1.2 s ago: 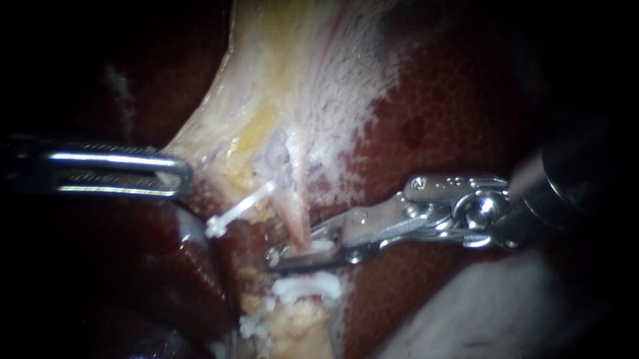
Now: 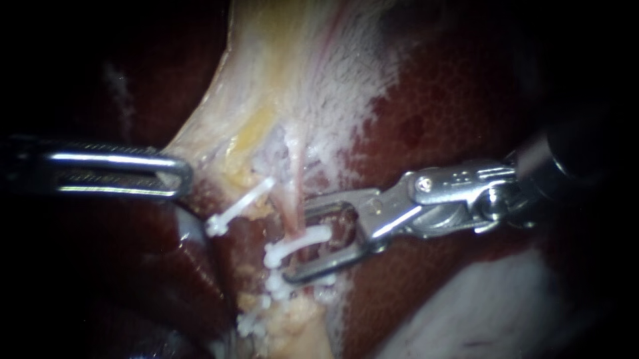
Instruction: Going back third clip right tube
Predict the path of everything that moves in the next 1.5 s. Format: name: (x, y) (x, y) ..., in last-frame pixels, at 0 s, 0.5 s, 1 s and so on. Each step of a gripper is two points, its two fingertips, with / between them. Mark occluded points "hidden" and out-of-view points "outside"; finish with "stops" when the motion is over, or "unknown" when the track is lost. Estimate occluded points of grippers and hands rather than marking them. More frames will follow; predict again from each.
left gripper: (189, 169)/(187, 188) (189, 169)/(187, 188) (188, 163)/(186, 183) (216, 178)/(213, 195)
right gripper: (284, 211)/(286, 278) (333, 189)/(337, 263) (372, 174)/(376, 249) (380, 174)/(384, 249)

